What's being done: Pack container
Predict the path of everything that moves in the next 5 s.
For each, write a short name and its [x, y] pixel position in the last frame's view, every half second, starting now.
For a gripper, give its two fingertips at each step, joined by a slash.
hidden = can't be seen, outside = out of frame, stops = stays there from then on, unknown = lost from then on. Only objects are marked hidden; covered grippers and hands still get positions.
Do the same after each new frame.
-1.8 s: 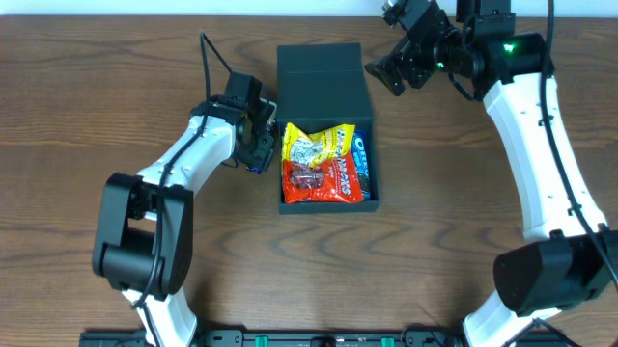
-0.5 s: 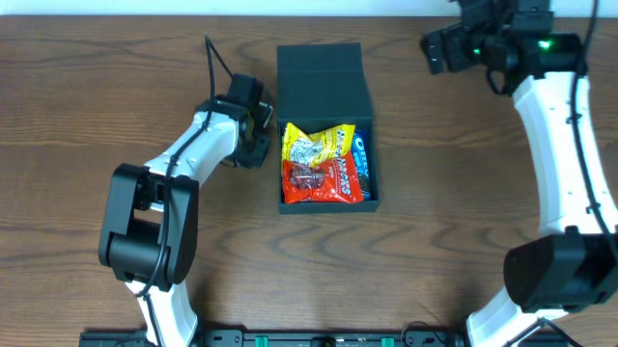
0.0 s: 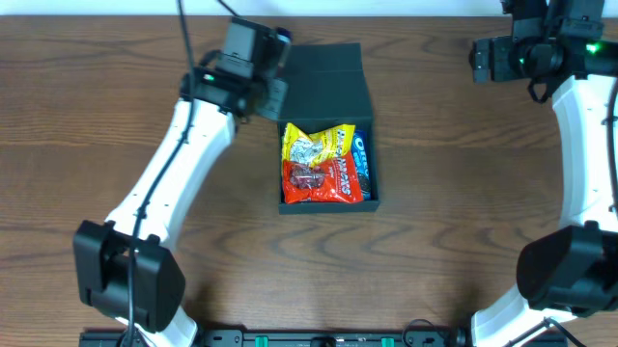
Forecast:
dark blue chocolate bar: [270, 69] [348, 104] hidden [367, 168] [371, 166] stops
left gripper: [259, 87]/[276, 92] [332, 123]/[349, 129] [359, 162]/[375, 165] [358, 172]/[374, 173] [362, 174]/[380, 174] [331, 142]/[356, 146] [279, 125]/[308, 132] [230, 133]/[259, 139] [195, 140]/[225, 146] [191, 145]/[217, 152] [191, 147]/[212, 152]

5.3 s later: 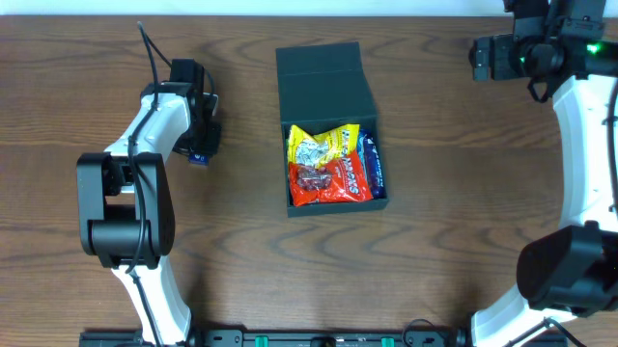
blue Eclipse mint pack: [201, 147] [213, 135] [279, 136] [317, 151] [313, 156] stops
left gripper: [191, 147]/[211, 151] [203, 137]/[224, 138] [272, 143]/[278, 132] [312, 161]/[313, 141] [303, 139]/[309, 120] [279, 90]/[288, 76] [249, 80]/[255, 71] [255, 95]/[257, 90] [267, 103]/[269, 99] [277, 105]/[277, 102] [279, 101]/[280, 97]
right gripper: [470, 50]/[474, 73] [485, 20]/[486, 44] [483, 16]/[484, 42] [477, 25]/[479, 51] [468, 29]/[474, 54] [449, 39]/[460, 61] [413, 75]/[419, 84] [391, 96]/[394, 100] [380, 98]/[382, 102] [372, 94]/[373, 98] [371, 90]/[372, 93]

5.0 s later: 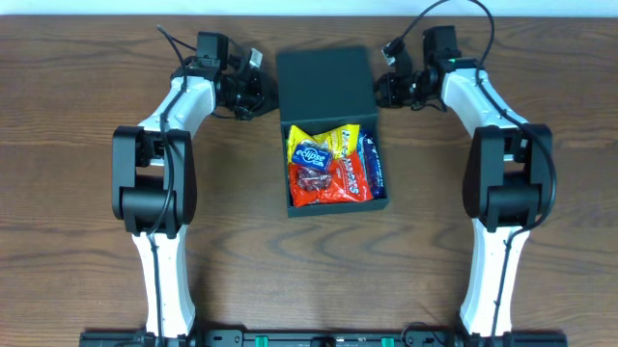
dark green box with hinged lid: [330, 131] [334, 126] [337, 149] [338, 167] stops
left gripper: [279, 101]/[280, 97] [284, 83]/[284, 79] [285, 86]/[285, 82] [279, 103]/[279, 99] [270, 111]/[273, 105] [262, 114]/[271, 104] [258, 116]/[269, 104] [254, 123]/[265, 112] [221, 171]/[229, 149] [195, 227]/[195, 194] [204, 243]/[197, 213]
right gripper: [371, 90]/[372, 93] [383, 79]/[384, 82] [381, 87]/[382, 91] [377, 98]/[378, 102] [379, 87]/[390, 98] [381, 65]/[409, 88] [383, 56]/[418, 85] stops

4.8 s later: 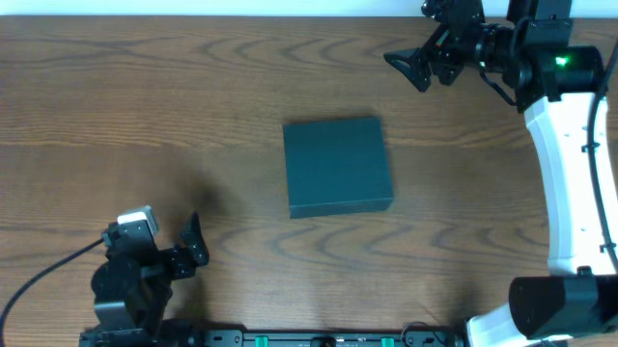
right gripper: [384, 56]/[418, 85] [384, 56]/[418, 85] [384, 56]/[418, 85] [384, 56]/[418, 85] [384, 56]/[418, 85] [388, 62]/[421, 90] [395, 96]/[427, 118] [396, 174]/[432, 168] [393, 241]/[433, 201] [389, 245]/[432, 209] [390, 243]/[434, 208]

